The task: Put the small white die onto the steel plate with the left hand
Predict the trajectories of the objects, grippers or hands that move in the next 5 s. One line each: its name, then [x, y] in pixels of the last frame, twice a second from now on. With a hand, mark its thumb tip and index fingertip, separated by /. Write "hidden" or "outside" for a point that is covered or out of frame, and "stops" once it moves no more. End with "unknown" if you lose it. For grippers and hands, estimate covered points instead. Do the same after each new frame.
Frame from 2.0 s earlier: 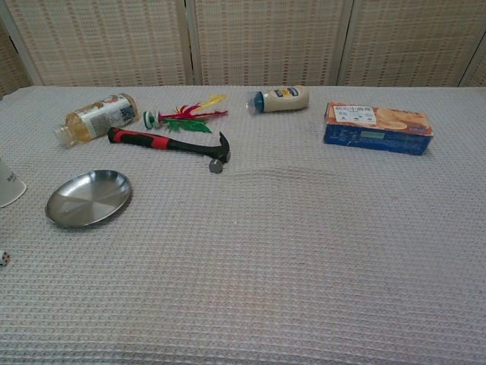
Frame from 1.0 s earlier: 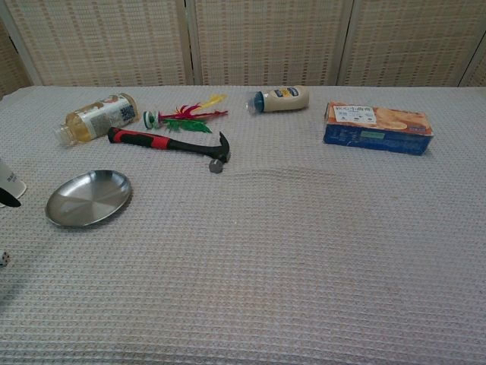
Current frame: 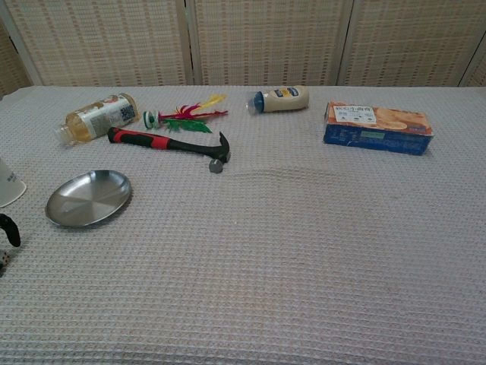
small white die: [2, 259] [1, 258] [21, 204] [71, 185] [93, 198] stops
white paper cup: [4, 182] [4, 182] [4, 182] [4, 182] [4, 182] [4, 182] [4, 182] [4, 182] [3, 186] [2, 184] [16, 176]
left robot hand: [2, 265]/[17, 246] [0, 265]/[7, 251] [20, 210]/[29, 197] [71, 189]/[77, 179] [86, 194]/[97, 176] [25, 153]/[33, 119] [0, 155]/[8, 120] [0, 171]/[5, 148] [0, 175]/[3, 157] [0, 173]/[2, 157] [15, 165]/[17, 150]

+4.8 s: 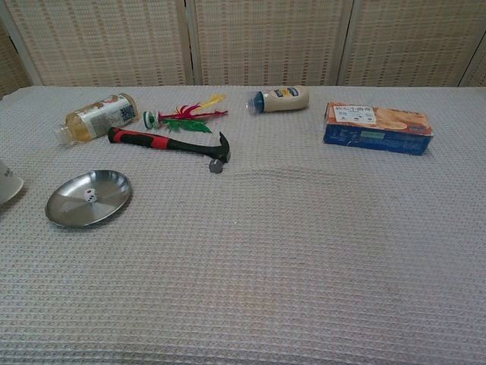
small white die: [91, 195] [91, 195] [91, 195] hidden hidden hidden hidden hidden hidden hidden [71, 204]
white paper cup: [2, 180] [38, 171] [71, 167] [73, 180] [62, 182] [68, 182] [68, 185] [67, 181] [70, 187] [53, 179] [13, 183]
round steel plate: [89, 198] [89, 198] [89, 198] [84, 198] [73, 197] [76, 200] stops
left robot hand: [0, 169]/[0, 152] [38, 159]/[43, 147] [73, 156]/[81, 148] [78, 170]/[85, 163] [70, 171]/[74, 166] [76, 170]/[79, 165] [74, 173]/[78, 168] [74, 170]/[77, 165] [76, 174]/[79, 169] [56, 164]/[60, 160] outside

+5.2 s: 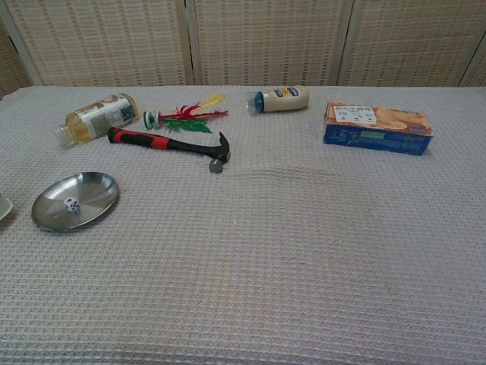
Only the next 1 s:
white paper cup: [1, 205] [1, 219] [1, 219]

